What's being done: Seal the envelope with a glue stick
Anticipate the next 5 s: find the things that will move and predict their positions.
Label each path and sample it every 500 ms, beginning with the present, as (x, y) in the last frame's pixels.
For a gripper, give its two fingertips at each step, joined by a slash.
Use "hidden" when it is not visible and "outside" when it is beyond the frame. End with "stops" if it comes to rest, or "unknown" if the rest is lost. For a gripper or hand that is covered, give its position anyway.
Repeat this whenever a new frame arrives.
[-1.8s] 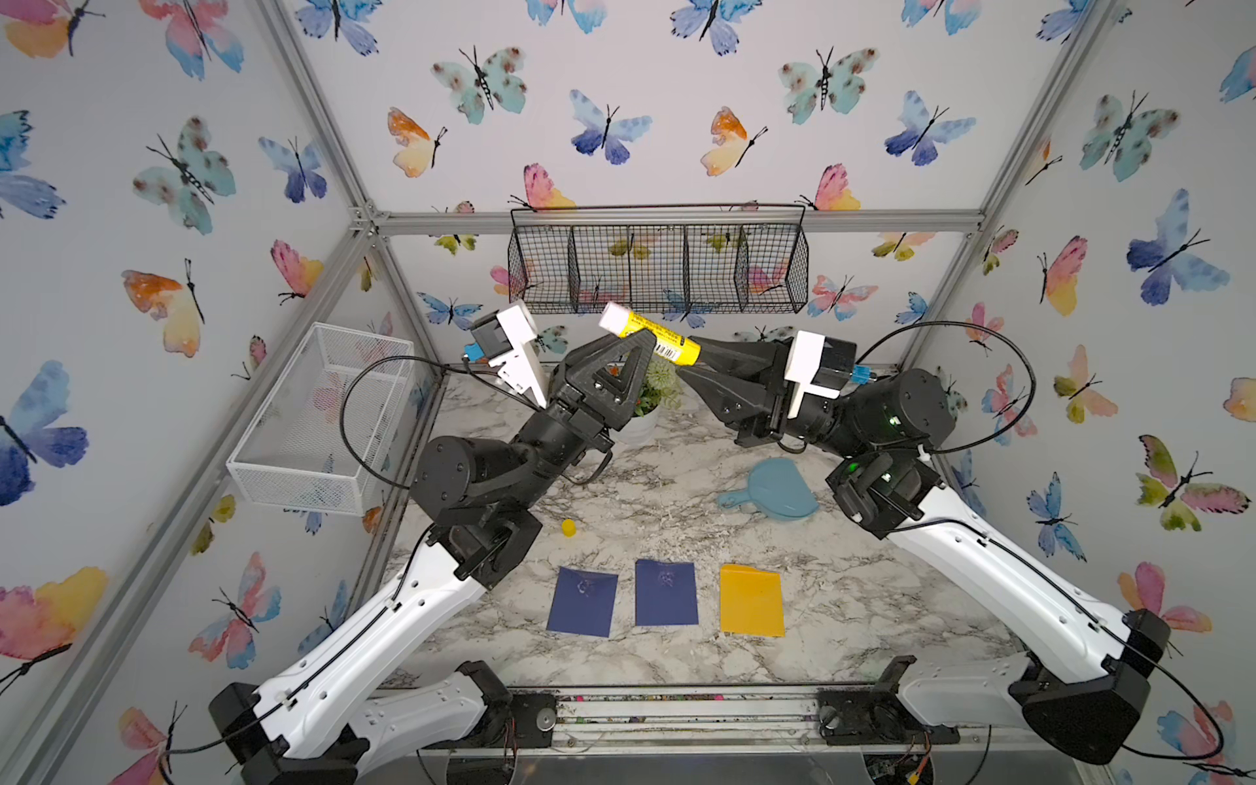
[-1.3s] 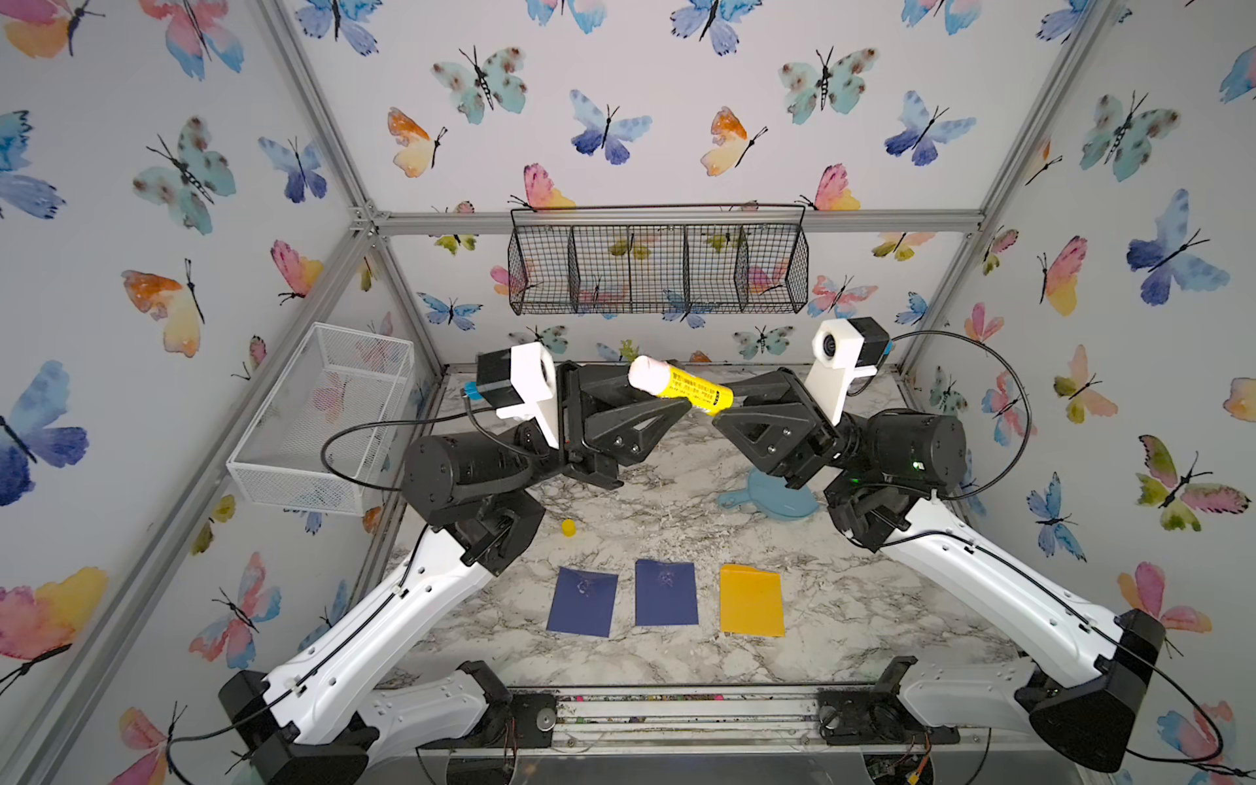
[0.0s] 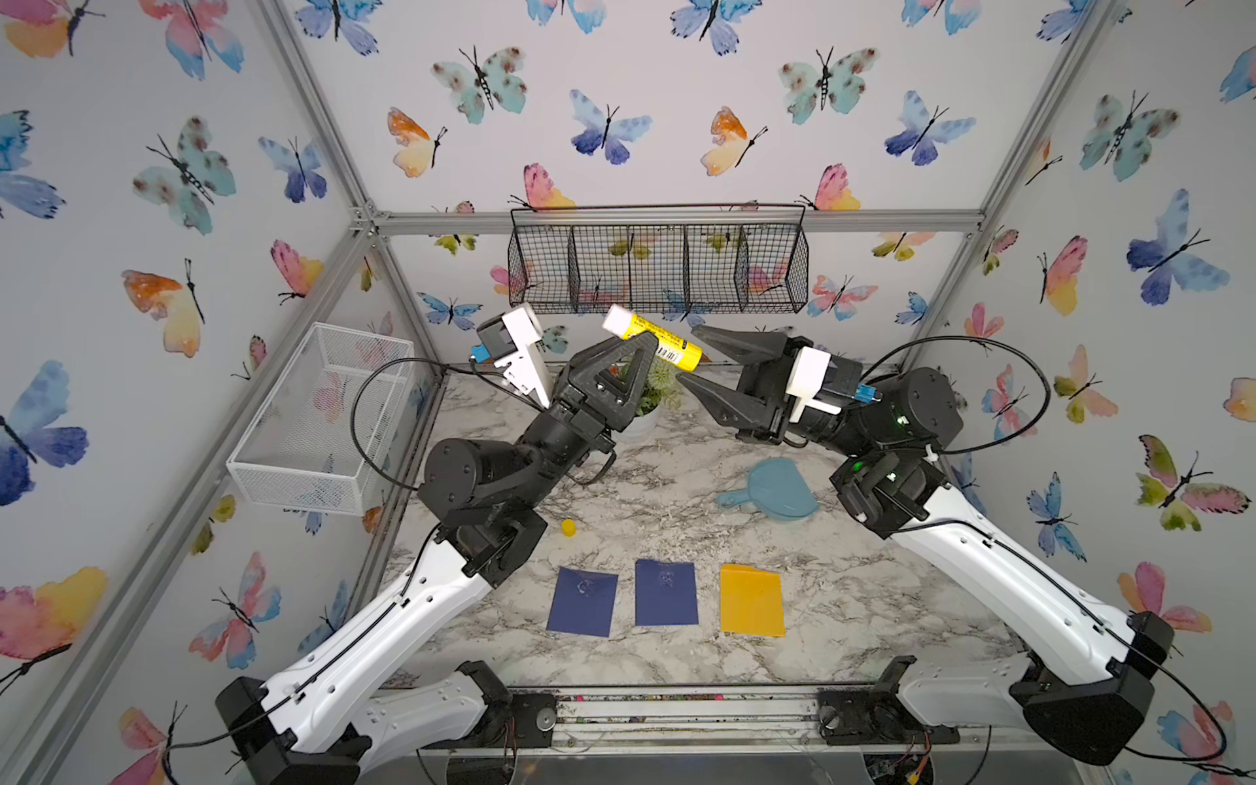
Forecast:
yellow glue stick: (652, 338) (650, 334) (678, 412) (663, 398) (640, 348) (636, 333) (643, 336) (662, 352) (685, 406) (672, 395) (645, 357)
robot's left gripper: (647, 327)/(650, 333) (647, 326)/(650, 332) (683, 393)/(683, 424) (665, 390)/(668, 419) (635, 329)/(637, 336) (632, 323)/(633, 327) (633, 323)/(634, 326) (642, 327)/(646, 336) (690, 394)/(690, 426) (681, 418)/(683, 449) (632, 338)/(635, 348)
robot's right gripper: (681, 374)/(695, 333) (684, 362)/(690, 341) (727, 435)/(716, 413) (749, 452)/(737, 403) (686, 386)/(701, 340) (668, 362)/(681, 330) (669, 358)/(677, 337) (678, 371)/(679, 356) (723, 425)/(710, 413) (721, 431)/(695, 398) (706, 399)/(718, 348)

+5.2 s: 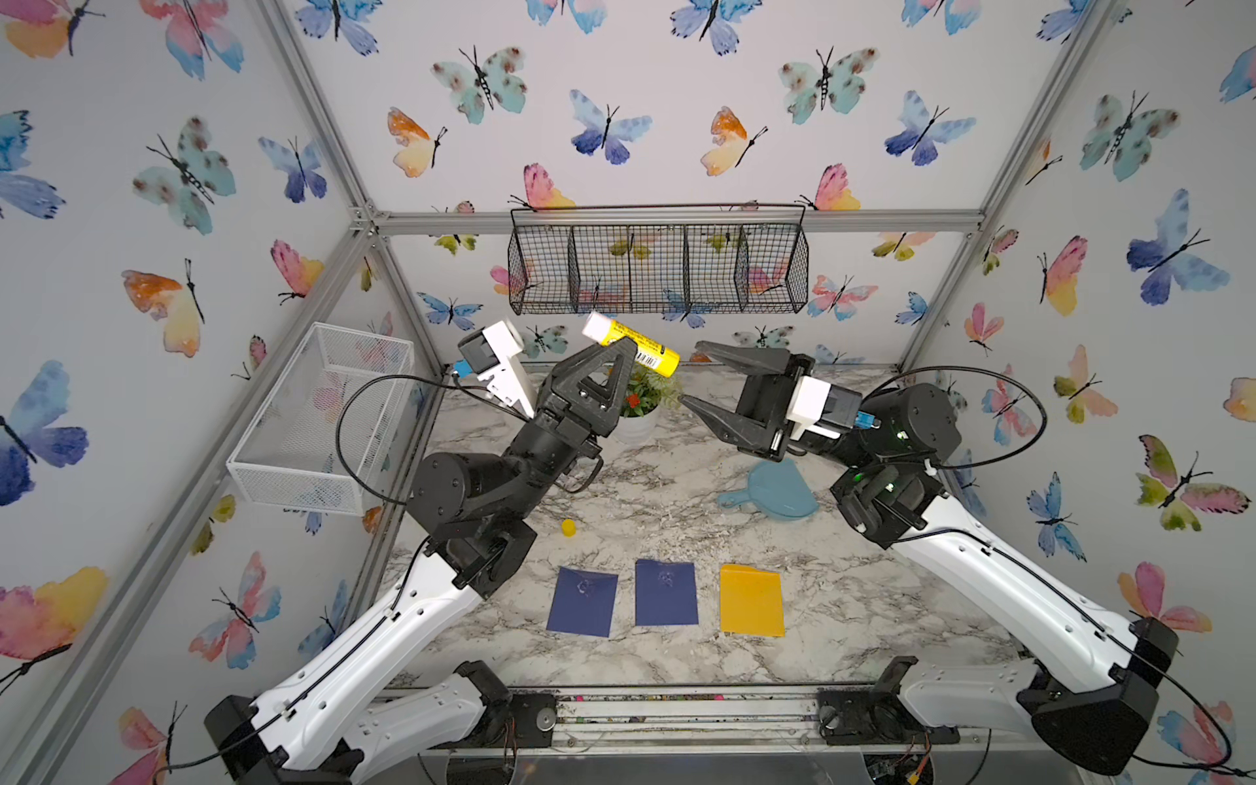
yellow glue stick: (632, 343) (634, 338) (636, 336) (664, 375) (681, 476) (654, 460) (640, 364) (640, 351) stops
robot's left gripper: (627, 334)/(629, 339) (630, 330)/(632, 333) (632, 330)/(634, 333) (659, 355)/(664, 373) (687, 474)/(682, 505) (653, 430)/(655, 461) (637, 349)/(639, 362) (637, 339)/(638, 348) stops
robot's right gripper: (682, 397)/(698, 349) (663, 372)/(677, 335) (664, 364)/(672, 343) (695, 401)/(690, 384) (723, 499)/(706, 485) (745, 471)/(720, 419) (694, 415)/(706, 356) (680, 390)/(694, 340) (677, 385)/(685, 348) (674, 377)/(683, 342) (673, 374)/(680, 345)

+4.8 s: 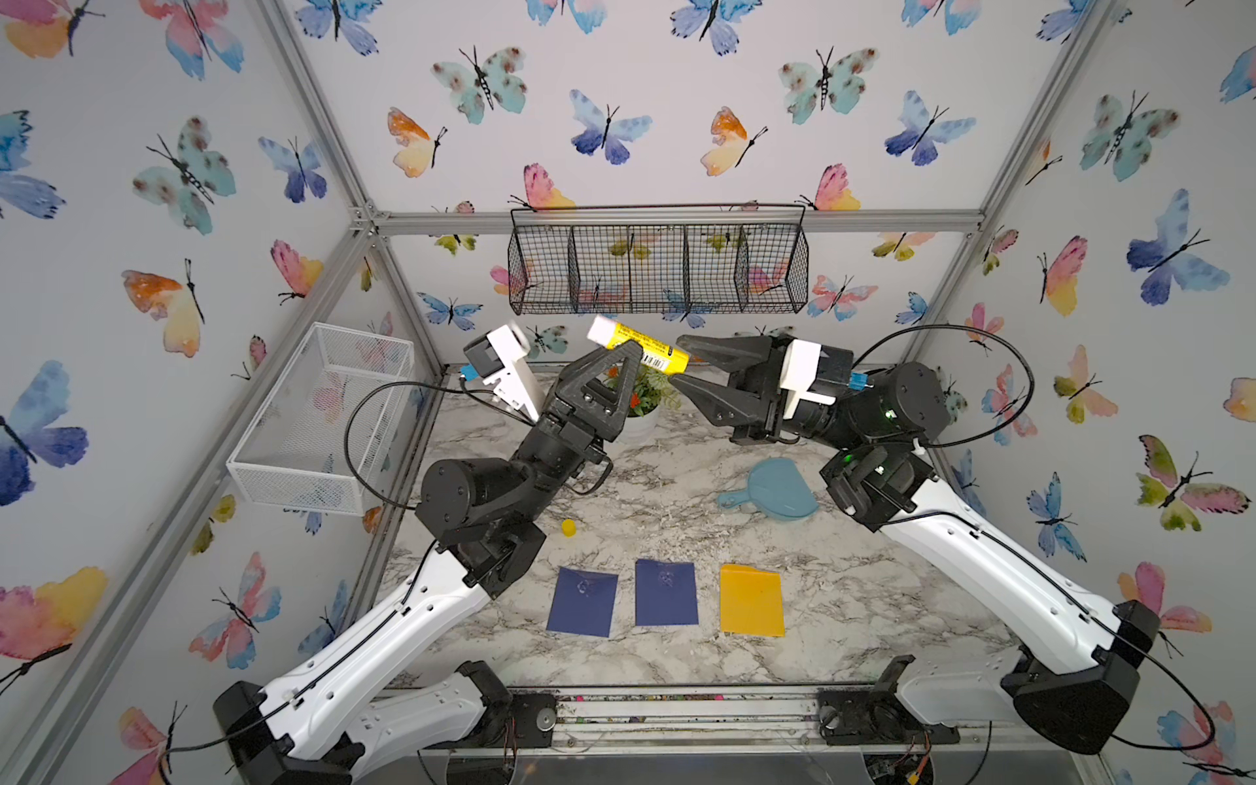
yellow glue stick: (640, 345) (641, 351) (668, 404) (666, 436) (644, 389) (635, 354) stops
robot's left gripper: (635, 337)/(636, 344) (635, 337)/(636, 343) (670, 384)/(670, 409) (678, 454)/(678, 486) (645, 355)/(650, 369) (631, 340)/(635, 349) stops
robot's right gripper: (673, 376)/(681, 343) (677, 369)/(681, 347) (719, 414)/(709, 397) (734, 441)/(715, 420) (721, 399)/(722, 353) (666, 386)/(676, 344) (656, 382)/(666, 338) (647, 367)/(653, 338) stops

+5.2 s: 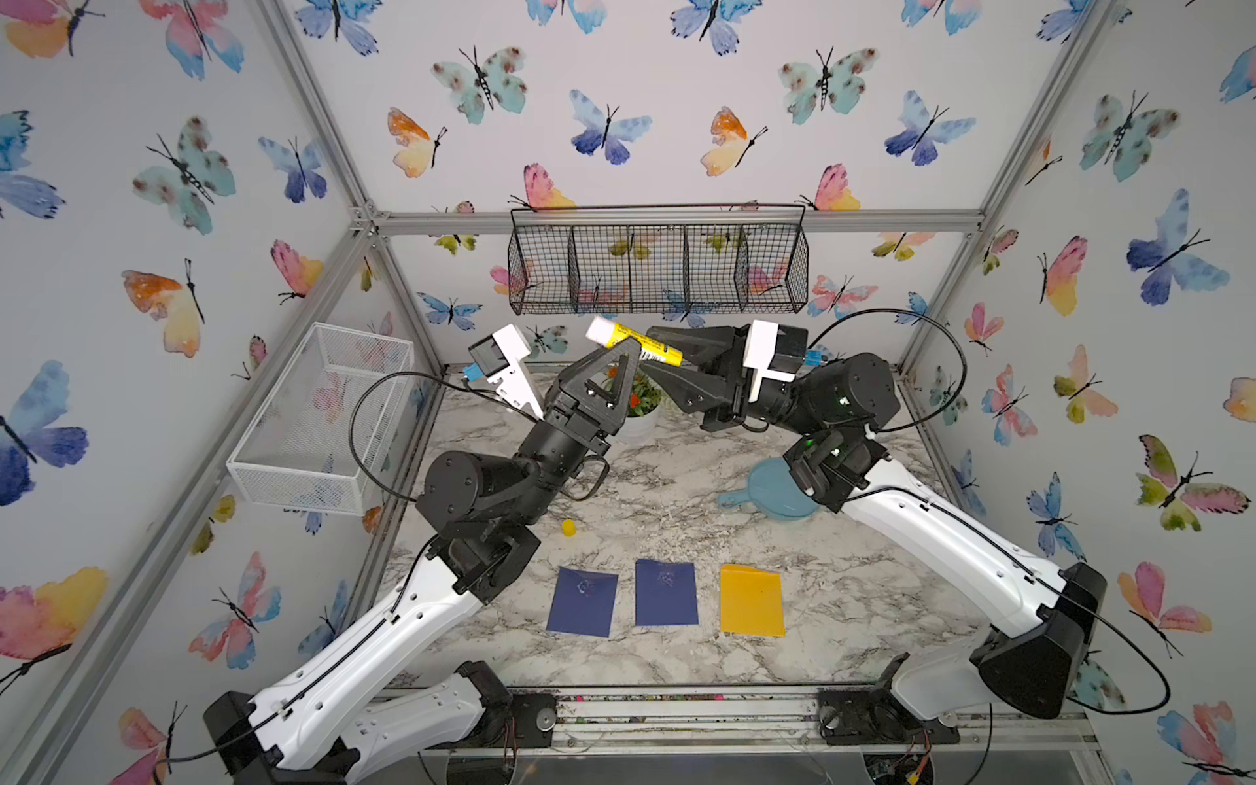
yellow glue stick: (636, 345) (636, 343) (636, 341) (668, 347) (702, 384) (791, 442) (795, 464) (789, 465) (789, 463) (791, 478) (800, 543)
yellow envelope: (752, 601) (752, 601) (752, 601) (752, 601) (752, 601) (752, 601) (752, 601) (752, 601) (755, 597) (767, 598) (777, 593)
robot's left gripper: (631, 338)/(635, 341) (632, 338)/(635, 341) (633, 337)/(637, 340) (646, 378)/(662, 385) (677, 449)/(698, 465) (710, 536)/(725, 557) (730, 555)/(739, 575) (732, 558)/(736, 572) (731, 566)/(732, 571) (730, 583)/(731, 584) (743, 591)/(744, 591)
robot's right gripper: (644, 363)/(650, 335) (643, 363)/(649, 336) (643, 360)/(648, 337) (680, 350)/(690, 330) (700, 390)/(712, 378) (790, 441)/(802, 438) (795, 464)/(807, 462) (791, 463)/(803, 461) (791, 460)/(803, 458) (795, 469)/(807, 469) (796, 535)/(809, 538)

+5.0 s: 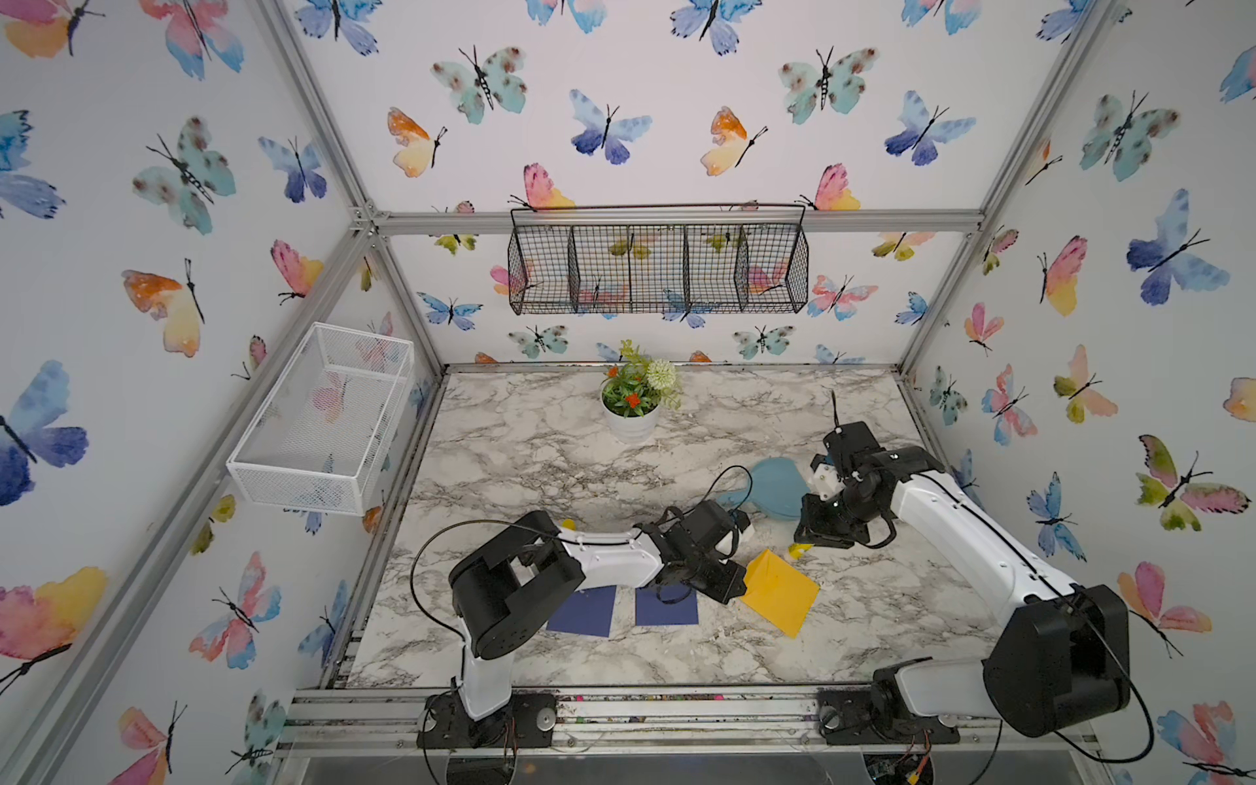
yellow glue stick: (801, 548) (789, 575) (780, 578) stops
robot's right gripper: (796, 541)/(809, 543) (786, 569)/(800, 571) (780, 572)/(793, 574) (779, 578)/(793, 580) (778, 577)/(791, 579) (774, 576)/(788, 577) stops

